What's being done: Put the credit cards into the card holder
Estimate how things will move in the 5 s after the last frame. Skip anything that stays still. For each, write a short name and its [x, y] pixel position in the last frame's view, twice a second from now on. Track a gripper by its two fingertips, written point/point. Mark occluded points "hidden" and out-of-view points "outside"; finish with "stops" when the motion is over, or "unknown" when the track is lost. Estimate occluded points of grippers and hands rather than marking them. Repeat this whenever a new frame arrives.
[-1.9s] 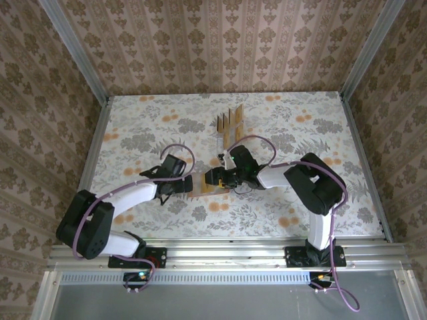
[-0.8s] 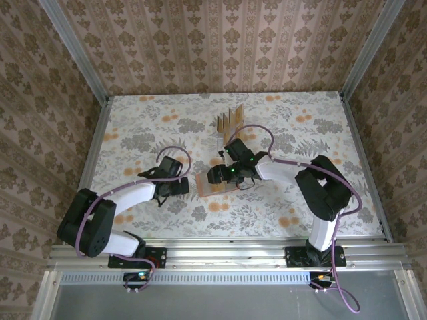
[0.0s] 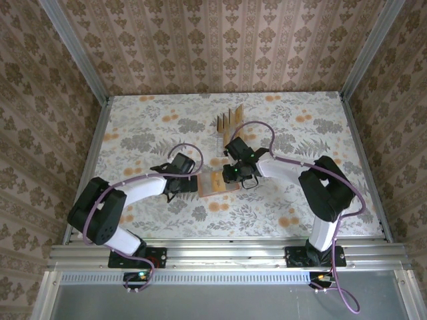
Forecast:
gold credit card: [218, 181] [218, 181] [217, 182] [213, 182] [211, 182] [211, 182] [208, 183] [205, 184] stops
robot's right gripper: [226, 178]/[230, 177] [227, 179]/[229, 179] [222, 180]/[224, 179] [215, 179]/[217, 178] [218, 174]/[221, 173] [221, 180]/[223, 180] [218, 182]/[219, 182] [214, 183]/[216, 182] [212, 184]/[214, 183] [214, 179]/[216, 179] [211, 184]/[213, 184]

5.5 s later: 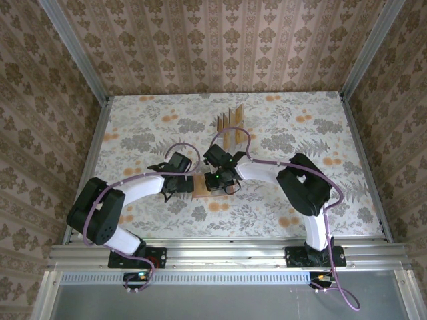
robot's left gripper: [164, 186]/[187, 185] [164, 185]/[187, 185] [169, 180]/[193, 181] [180, 178]/[203, 181] [187, 179]/[210, 182] [188, 182]/[211, 186] [188, 185]/[210, 187] [188, 185]/[210, 187] [188, 185]/[210, 188] [184, 181]/[207, 183] [164, 178]/[188, 175]
robot's right gripper: [210, 188]/[211, 187] [209, 183]/[212, 182] [223, 172]/[225, 172] [222, 178]/[224, 178] [219, 180]/[221, 180] [218, 180]/[220, 180] [219, 177]/[225, 177] [219, 179]/[225, 180] [216, 178]/[224, 179] [213, 178]/[220, 179] [196, 177]/[207, 179]

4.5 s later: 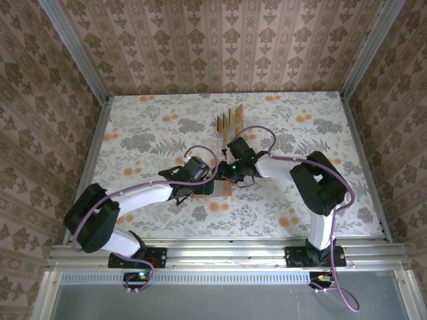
robot's left gripper: [185, 181]/[208, 183] [165, 177]/[188, 175] [158, 183]/[181, 179] [163, 184]/[185, 181] [169, 180]/[191, 178] stops
robot's right gripper: [213, 178]/[220, 179] [196, 177]/[207, 179] [192, 182]/[204, 183] [197, 159]/[210, 160] [220, 128]/[230, 127] [224, 139]/[233, 138] [222, 140]/[231, 139] [221, 140]/[228, 139] [221, 141]/[226, 140] [221, 139]/[227, 138] [221, 136]/[226, 136]

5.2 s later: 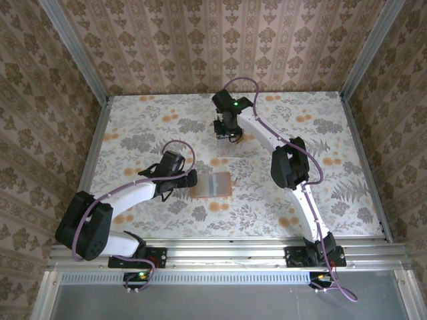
gold credit card: [226, 139] [226, 139] [226, 139] [226, 139] [226, 137] [226, 135] [228, 141] [223, 173] [216, 176] [219, 181] [222, 184]
robot's left gripper: [169, 178]/[192, 177] [170, 178]/[192, 176] [169, 178]/[192, 177] [169, 178]/[192, 177] [169, 178]/[192, 177] [170, 179]/[192, 177] [169, 178]/[191, 177] [168, 180]/[191, 180] [171, 178]/[194, 179] [176, 179]/[198, 182] [174, 183]/[197, 186]
robot's right gripper: [221, 136]/[226, 136] [222, 136]/[225, 136] [220, 136]/[227, 136] [223, 140]/[229, 139] [224, 138]/[227, 137] [227, 136]/[227, 136] [228, 125]/[228, 125] [225, 170]/[226, 170] [217, 174]/[218, 174] [220, 180]/[220, 180] [222, 183]/[223, 183]

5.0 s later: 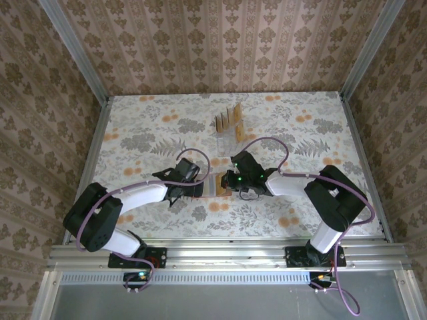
gold credit card: [222, 184] [218, 182] [215, 180] [213, 178] [212, 178] [211, 179] [211, 182] [211, 184] stops
robot's right gripper: [222, 183]/[223, 183] [223, 182]/[224, 182] [219, 176]/[219, 176] [214, 177]/[215, 177] [213, 176]/[214, 176] [214, 178]/[214, 178] [213, 182]/[213, 182] [213, 184]/[213, 184] [214, 185]/[214, 185] [212, 185]/[213, 185] [209, 184]/[211, 185]

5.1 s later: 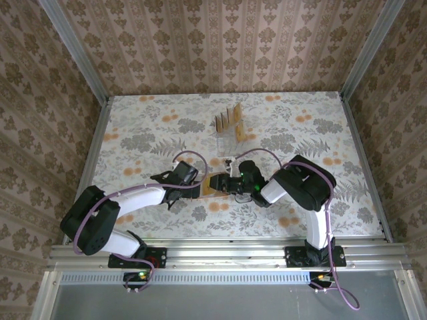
robot's left gripper: [171, 185]/[194, 187] [171, 185]/[194, 187] [172, 185]/[194, 187] [164, 181]/[187, 182] [160, 188]/[184, 189] [162, 188]/[185, 189] [163, 187]/[186, 188] [164, 187]/[187, 188] stops
robot's right gripper: [207, 183]/[211, 184] [204, 180]/[215, 183] [212, 176]/[226, 180] [223, 175]/[225, 175] [222, 184]/[223, 184] [218, 184]/[219, 184] [214, 184]/[215, 184] [209, 184]/[210, 184] [212, 185]/[214, 184] [223, 184]/[225, 184] [217, 178]/[219, 178]

